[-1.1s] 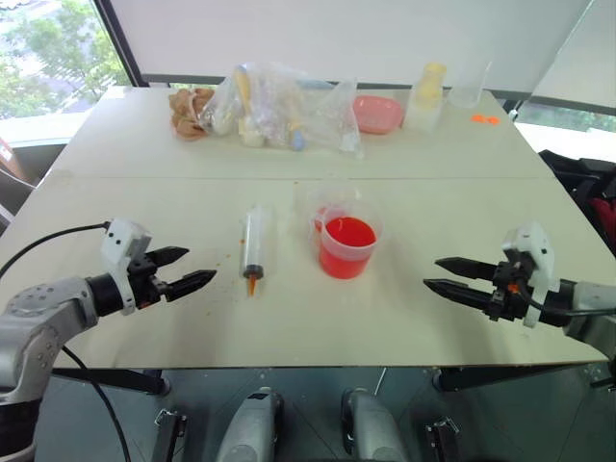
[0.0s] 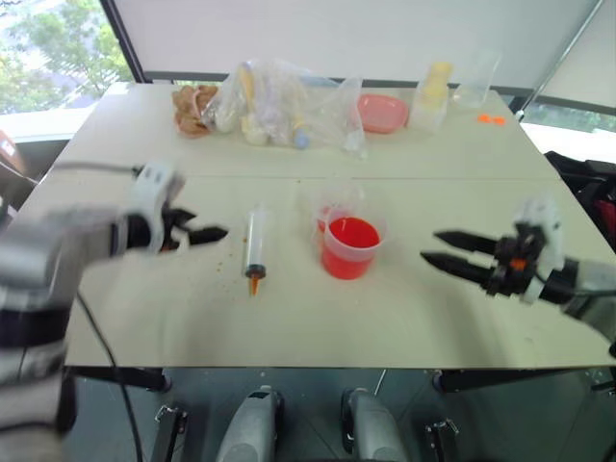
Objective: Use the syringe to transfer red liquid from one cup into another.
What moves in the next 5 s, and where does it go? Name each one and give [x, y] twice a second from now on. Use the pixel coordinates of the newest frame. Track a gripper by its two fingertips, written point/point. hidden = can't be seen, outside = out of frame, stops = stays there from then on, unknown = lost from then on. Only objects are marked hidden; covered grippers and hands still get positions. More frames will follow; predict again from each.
clear syringe with orange tip: [257, 244] [249, 246] [258, 237] [292, 182] [362, 110] [383, 169] [375, 185] [373, 189] [374, 178] [373, 172] [368, 155]
left gripper: [229, 232]/[197, 216] [271, 218]/[245, 206] [284, 222]/[252, 214] [319, 163]/[290, 151] [390, 92]/[358, 72] [413, 160]/[385, 135] [402, 178]/[378, 152] [398, 185]/[375, 160] [397, 177]/[373, 153] [395, 177]/[372, 154] [391, 154]/[367, 132]
right gripper: [420, 254]/[433, 234] [383, 243]/[390, 210] [379, 240]/[389, 209] [404, 201]/[421, 173] [445, 132]/[472, 105] [419, 120]/[446, 88] [403, 133]/[423, 104] [387, 135]/[392, 127] [393, 120]/[398, 111] [406, 123]/[412, 114] [443, 169]/[452, 159]

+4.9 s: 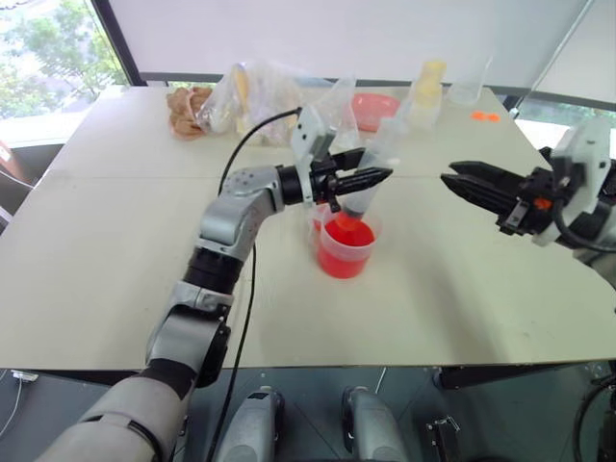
clear syringe with orange tip: [370, 168] [362, 100] [362, 119] [358, 144] [355, 147] [351, 149] [347, 153] [341, 140] [330, 102] [249, 186] [242, 235]
left gripper: [393, 171]/[370, 148] [386, 85]/[358, 70] [383, 112]/[358, 95] [379, 142]/[355, 122] [378, 146]/[354, 125] [373, 146]/[351, 125] [370, 145]/[348, 124] [365, 127]/[341, 108] [353, 80]/[326, 66] [266, 163]/[241, 156] [254, 213]/[230, 212]
right gripper: [440, 176]/[449, 166] [456, 142]/[467, 132] [422, 94]/[435, 83] [391, 79]/[402, 66] [382, 83]/[389, 73] [375, 88]/[381, 79] [369, 99]/[373, 89] [383, 116]/[392, 104] [427, 146]/[447, 130] [372, 236]/[380, 203] [339, 262]/[343, 227]

